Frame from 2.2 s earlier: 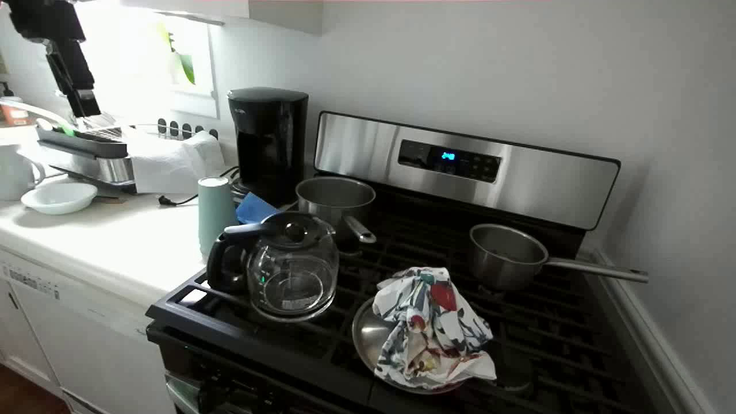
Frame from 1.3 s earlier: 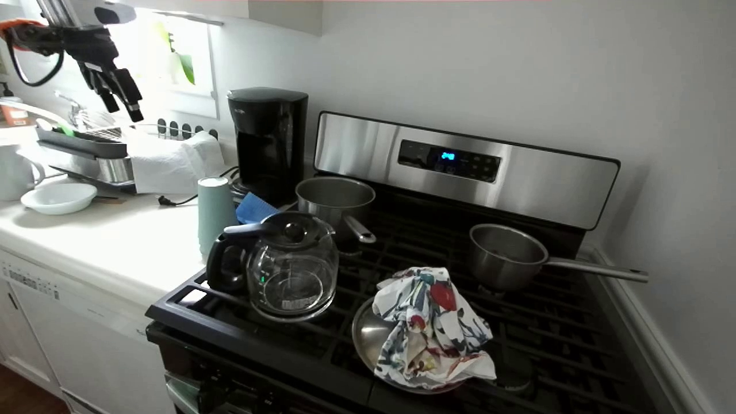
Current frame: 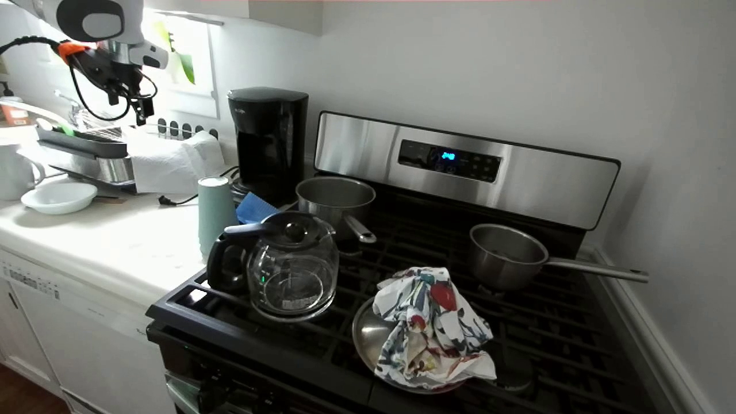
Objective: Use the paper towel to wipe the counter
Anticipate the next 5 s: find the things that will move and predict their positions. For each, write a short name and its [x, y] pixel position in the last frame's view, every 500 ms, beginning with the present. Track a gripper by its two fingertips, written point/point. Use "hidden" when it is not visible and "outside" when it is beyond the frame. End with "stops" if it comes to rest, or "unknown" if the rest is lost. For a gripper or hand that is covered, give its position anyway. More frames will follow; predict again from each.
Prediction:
gripper: [141, 125]/[116, 106] [136, 132]/[113, 111] [142, 138]/[123, 117] [141, 141]/[128, 124] [140, 138]/[136, 133] [140, 136]/[137, 131] [140, 143]/[132, 131] [139, 139]/[139, 139] [140, 129]/[140, 128] [125, 135]/[124, 135] [125, 123]/[124, 123]

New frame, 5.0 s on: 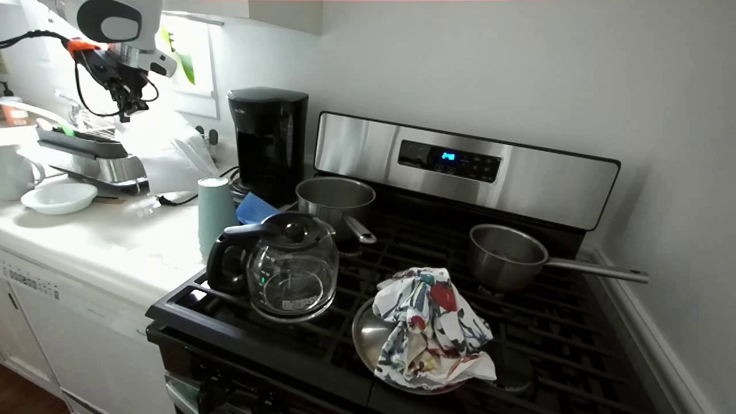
white paper towel: [169, 151] [160, 153] [151, 155] [142, 156] [140, 152] [142, 150] [110, 145] [117, 155] [117, 149] [117, 142] [118, 142]
gripper: [125, 123]/[124, 123] [103, 118]/[103, 118] [88, 108]/[88, 108] [97, 104]/[97, 104] [101, 95]/[101, 95] [112, 91]/[111, 91] [92, 73]/[92, 73] [103, 78]/[103, 78] [122, 82]/[122, 82] [115, 54]/[115, 55] [121, 42]/[121, 43]

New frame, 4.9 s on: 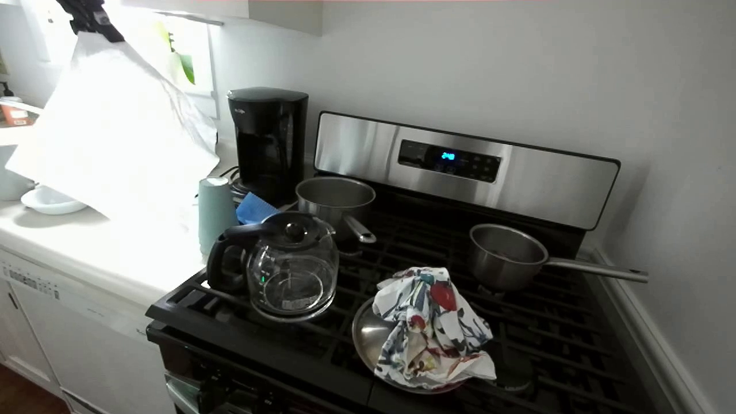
white paper towel: [117, 139] [127, 166] [133, 182] [133, 190] [127, 193] [129, 217] [130, 222] stops
gripper: [119, 39]/[119, 40] [139, 76]/[139, 76] [143, 104]/[143, 104] [146, 110]/[145, 113] [143, 109]/[139, 120] [146, 103]/[141, 113] [132, 92]/[128, 95] [110, 91]/[99, 87] [124, 146]/[109, 136] [125, 150]/[110, 140] [137, 190]/[124, 179]

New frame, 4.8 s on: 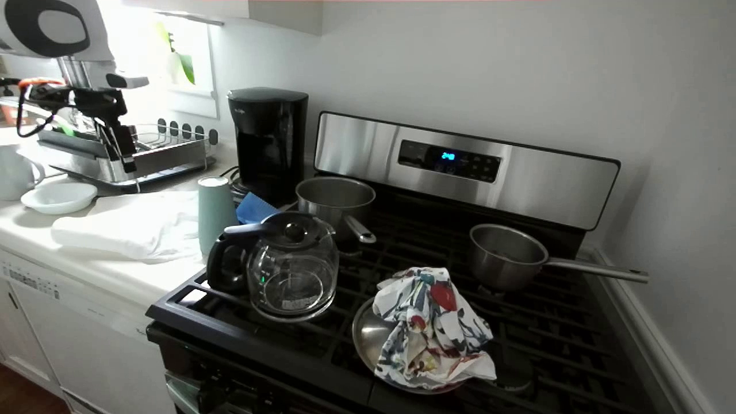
white paper towel: [132, 227] [132, 227] [136, 228] [142, 228] [148, 230] [146, 231] [141, 217] [141, 206] [154, 196] [154, 200] [148, 208]
gripper: [131, 171]/[117, 161] [151, 211]/[138, 198] [158, 233]/[146, 219] [162, 234]/[156, 225] [165, 233]/[164, 232] [161, 233]/[160, 233] [149, 220]/[149, 220] [145, 208]/[145, 208] [164, 198]/[164, 197] [160, 200]/[160, 200] [155, 216]/[155, 216]

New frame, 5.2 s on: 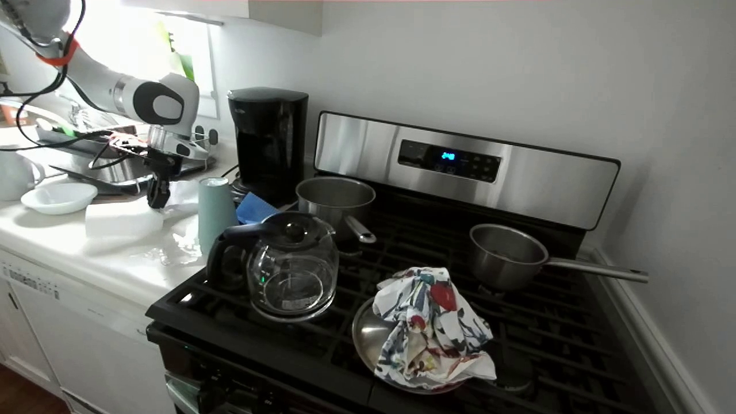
white paper towel: [146, 212] [151, 221] [168, 222] [175, 212] [181, 203] [177, 200] [164, 202] [153, 204] [150, 204] [141, 208] [118, 224]
gripper: [153, 222]/[152, 222] [161, 238]/[161, 238] [185, 239]/[185, 239] [205, 221]/[206, 220] [204, 208]/[204, 207] [201, 199]/[201, 198] [176, 202]/[176, 202] [161, 215]/[161, 215] [157, 217]/[157, 217] [139, 222]/[140, 221] [111, 243]/[111, 243]

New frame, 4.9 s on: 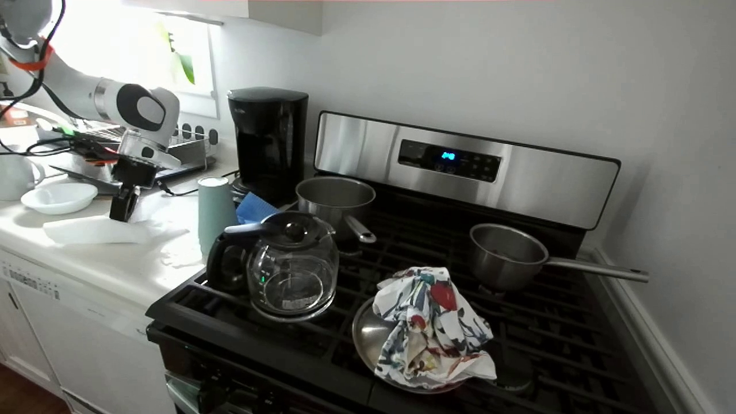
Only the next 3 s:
white paper towel: [118, 222] [115, 240] [136, 233] [159, 224] [161, 220] [158, 217] [155, 215]
gripper: [114, 240]/[114, 240] [117, 257]/[118, 257] [151, 251]/[152, 251] [185, 229]/[185, 229] [180, 214]/[181, 214] [166, 199]/[174, 196] [158, 175]/[163, 177]

